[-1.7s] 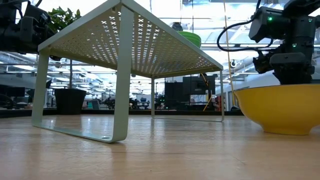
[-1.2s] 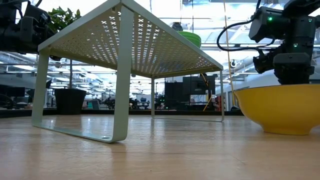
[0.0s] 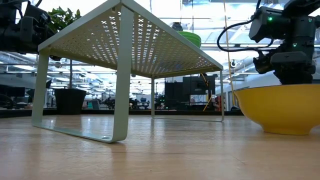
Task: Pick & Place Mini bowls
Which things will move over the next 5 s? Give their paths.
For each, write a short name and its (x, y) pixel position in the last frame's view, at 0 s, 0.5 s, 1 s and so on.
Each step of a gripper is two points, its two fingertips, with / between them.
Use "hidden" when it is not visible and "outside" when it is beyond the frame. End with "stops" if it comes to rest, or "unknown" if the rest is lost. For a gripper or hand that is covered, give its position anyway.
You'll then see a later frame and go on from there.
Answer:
robot's left gripper: (86, 41)/(84, 37) (86, 41)/(84, 37) (86, 41)/(84, 37) (86, 41)/(84, 37) (86, 41)/(84, 37) (86, 41)/(84, 37) (86, 41)/(84, 37) (86, 41)/(84, 37) (86, 41)/(84, 37) (85, 39)/(79, 39) (86, 35)/(82, 38)
robot's right gripper: (287, 99)/(289, 101) (290, 99)/(292, 101) (291, 99)/(293, 101) (291, 99)/(293, 101) (290, 99)/(292, 101) (290, 99)/(290, 99) (269, 97)/(269, 97) (242, 85)/(242, 85) (228, 75)/(228, 75) stops

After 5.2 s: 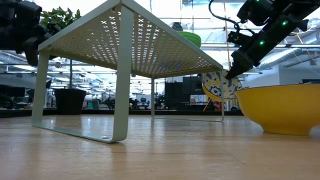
yellow mini bowl with patterned interior: (222, 84) (197, 42) (181, 19) (154, 10) (143, 2) (142, 1) (141, 1) hidden hidden hidden hidden
robot's left gripper: (87, 34)/(85, 38) (83, 21)/(78, 24) outside (94, 2)/outside (132, 4)/(137, 8) outside outside outside outside outside outside
robot's right gripper: (227, 74)/(227, 74) (207, 37)/(207, 37) (192, 20)/(192, 20) (167, 7)/(167, 7) outside outside outside (153, 3)/(153, 3) (159, 11)/(159, 11) (178, 1)/(179, 1) outside

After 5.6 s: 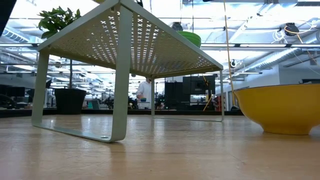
yellow mini bowl with patterned interior: (106, 0) (107, 4) (107, 9) (107, 12) stops
robot's left gripper: outside (122, 20)/(122, 20) (122, 39)/(120, 35) (124, 20)/(119, 3) outside outside outside outside stops
robot's right gripper: outside (204, 1)/(205, 1) (204, 1)/(205, 1) (204, 0)/(205, 0) outside outside outside outside outside outside outside

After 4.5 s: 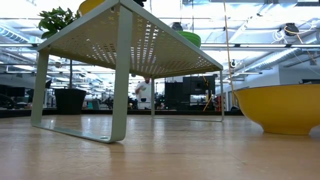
yellow mini bowl with patterned interior: hidden hidden hidden (291, 103) (270, 99) (255, 89) (235, 68) (214, 49) (195, 19) (180, 8) (171, 5)
yellow mini bowl: (286, 109) (286, 109) (286, 109) (278, 108) (275, 107) stops
robot's right gripper: outside outside outside (315, 98)/(315, 98) (279, 94)/(279, 94) (261, 80)/(261, 80) (246, 64)/(246, 64) (220, 44)/(220, 44) (205, 18)/(205, 18) (192, 5)/(192, 5) outside

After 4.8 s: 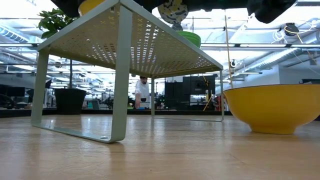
yellow mini bowl with patterned interior: (173, 5) (169, 6) (162, 6) (148, 3) (134, 0) hidden (102, 0) (116, 1) (112, 2) (110, 3) (110, 7)
robot's left gripper: outside outside outside outside outside outside outside (136, 10)/(136, 10) (130, 21)/(130, 21) (130, 22)/(129, 22) (131, 24)/(128, 19)
robot's right gripper: (186, 1)/(186, 1) (183, 2)/(183, 2) (179, 9)/(181, 9) (179, 20)/(186, 18) (195, 21)/(202, 16) (199, 22)/(205, 17) stops

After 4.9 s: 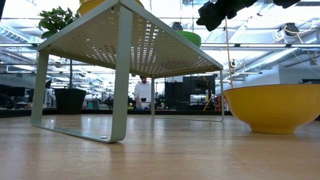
yellow mini bowl: (275, 107) (275, 107) (275, 107) (275, 107) (275, 107) (275, 107) (275, 107) (275, 107) (288, 109) (296, 109) (298, 109)
robot's left gripper: (131, 24)/(128, 19) (138, 13)/(135, 9) outside outside outside outside (144, 2)/(146, 1) stops
robot's right gripper: (199, 22)/(205, 17) (199, 22)/(205, 17) (213, 15)/(219, 10) (214, 4)/(220, 0) (200, 2)/outside outside (256, 42)/(253, 49) (281, 80)/(278, 86) (284, 95)/(281, 99) (292, 103)/(290, 103) (285, 93)/(283, 95)

